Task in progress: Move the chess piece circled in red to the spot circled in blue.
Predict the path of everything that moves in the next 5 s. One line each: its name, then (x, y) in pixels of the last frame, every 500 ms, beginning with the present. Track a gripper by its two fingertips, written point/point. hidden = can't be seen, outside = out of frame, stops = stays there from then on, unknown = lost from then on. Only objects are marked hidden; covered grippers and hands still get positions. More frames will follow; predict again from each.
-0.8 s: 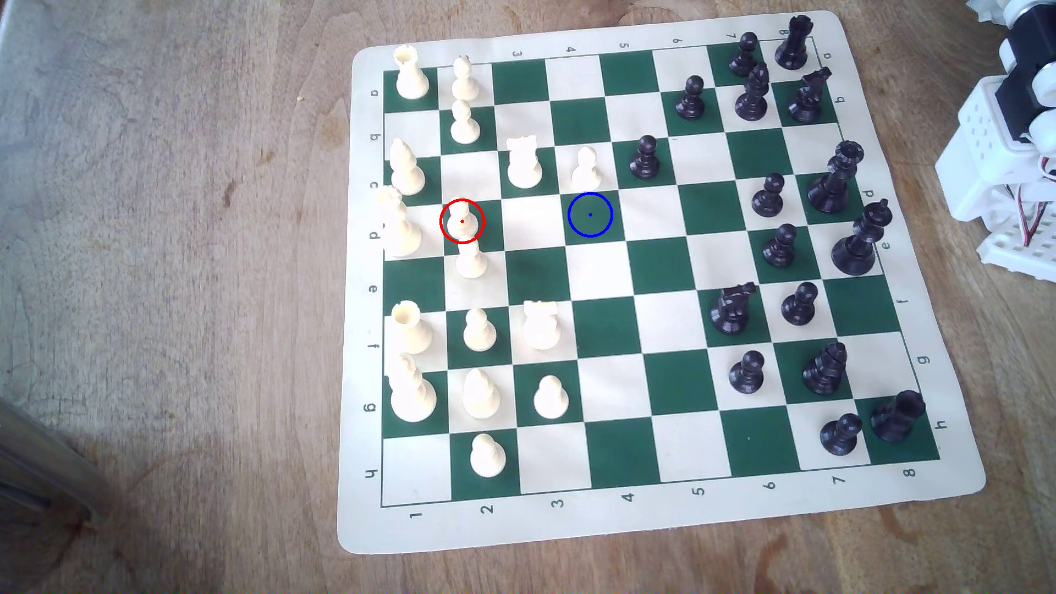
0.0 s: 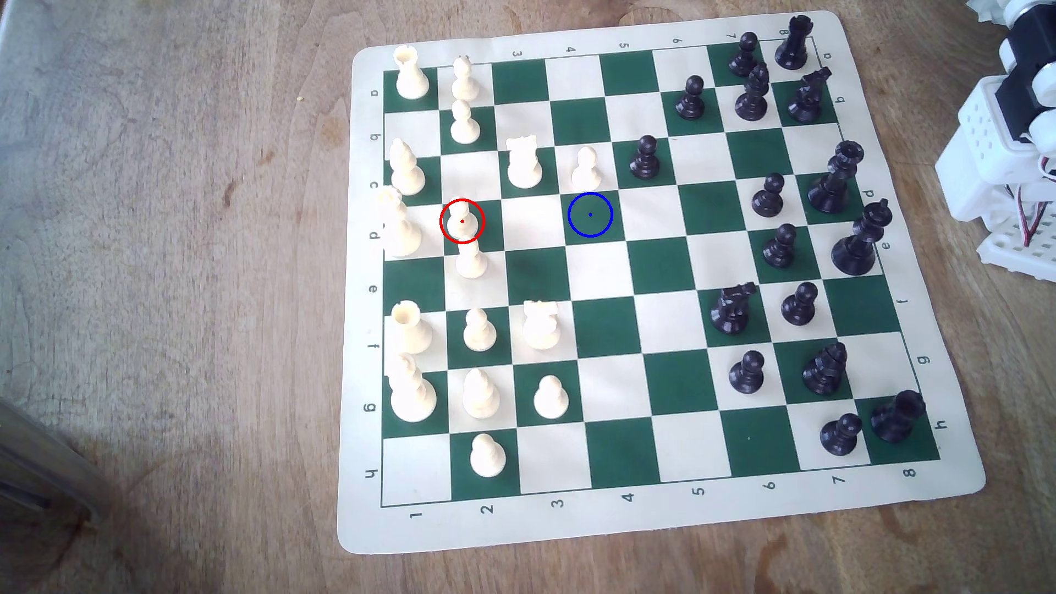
white pawn: (462, 221) (462, 221) (462, 221) (462, 221) (462, 221) (462, 221) (462, 221) (462, 220) (462, 212) (469, 202) (520, 153)
gripper: outside outside (614, 89)/(617, 111) (516, 166)/(519, 192) (473, 172)/(473, 196) (446, 179)/(445, 204) (449, 191)/(448, 215) (436, 187)/(435, 209) (444, 195)/(443, 207) (449, 198)/(448, 206) (509, 140)/(508, 148)

